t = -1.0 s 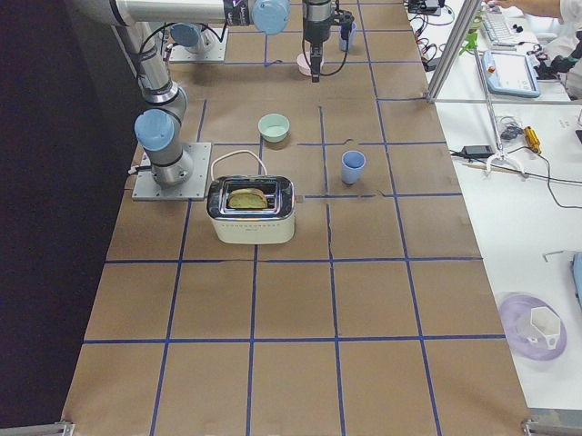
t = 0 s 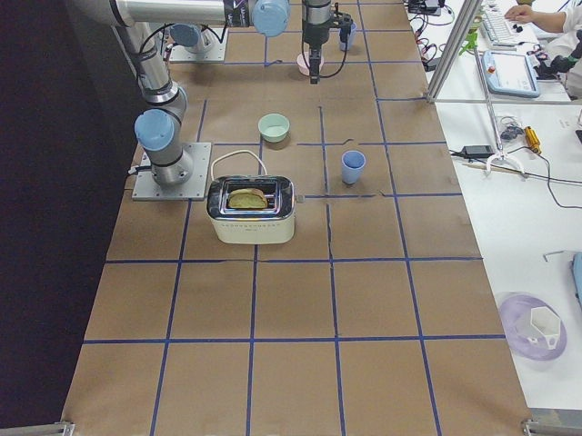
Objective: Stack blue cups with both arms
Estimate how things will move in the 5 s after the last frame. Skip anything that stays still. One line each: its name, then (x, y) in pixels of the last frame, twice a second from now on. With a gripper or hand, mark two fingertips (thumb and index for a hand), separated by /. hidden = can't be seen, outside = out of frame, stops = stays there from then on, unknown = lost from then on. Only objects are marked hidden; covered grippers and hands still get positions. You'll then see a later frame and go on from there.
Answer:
blue cup: (353, 167) (353, 167) (353, 167) (353, 167) (353, 167) (353, 167) (353, 167) (353, 167) (351, 152) (348, 131) (346, 111)
blue cup: (346, 36) hidden hidden hidden (346, 36) (346, 36) (346, 36) (351, 45) (352, 58) (350, 73) (348, 87)
robot's left gripper: outside outside outside (345, 10)/(346, 21) (346, 24)/(348, 35) (346, 32)/(347, 38) (347, 34)/(347, 35) (352, 40)/(352, 41) (352, 66)/(352, 66) (348, 79)/(348, 80) (347, 77)/(347, 85)
robot's right gripper: (315, 65)/(314, 84) (315, 67)/(313, 85) (340, 100)/(343, 121) (364, 127)/(370, 150) (368, 146)/(373, 168) (358, 157)/(362, 178) (356, 161)/(360, 181) (357, 169)/(359, 176) (362, 164)/(362, 165) (358, 127)/(358, 128) (351, 114)/(351, 115)

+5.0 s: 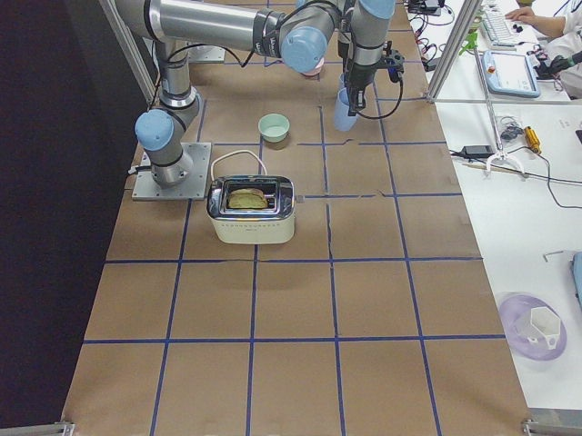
blue cup: (346, 111) (352, 93) (358, 75) (365, 57) (361, 60) (357, 64) (354, 70) (351, 77) stops
person's hand: (513, 20)/(505, 16) outside outside outside outside outside outside outside outside (537, 8)/(530, 3) outside
robot's left gripper: (347, 77)/(347, 85) (342, 41)/(342, 55) outside/(315, 4) outside stops
robot's right gripper: (351, 114)/(351, 115) (356, 111)/(356, 112) (371, 87)/(371, 88) (366, 60)/(366, 61) (359, 59)/(359, 60) (355, 68)/(355, 69) (353, 73)/(353, 73) (355, 71)/(354, 78) (362, 53)/(357, 70) (340, 56)/(338, 75) (317, 63)/(315, 81)

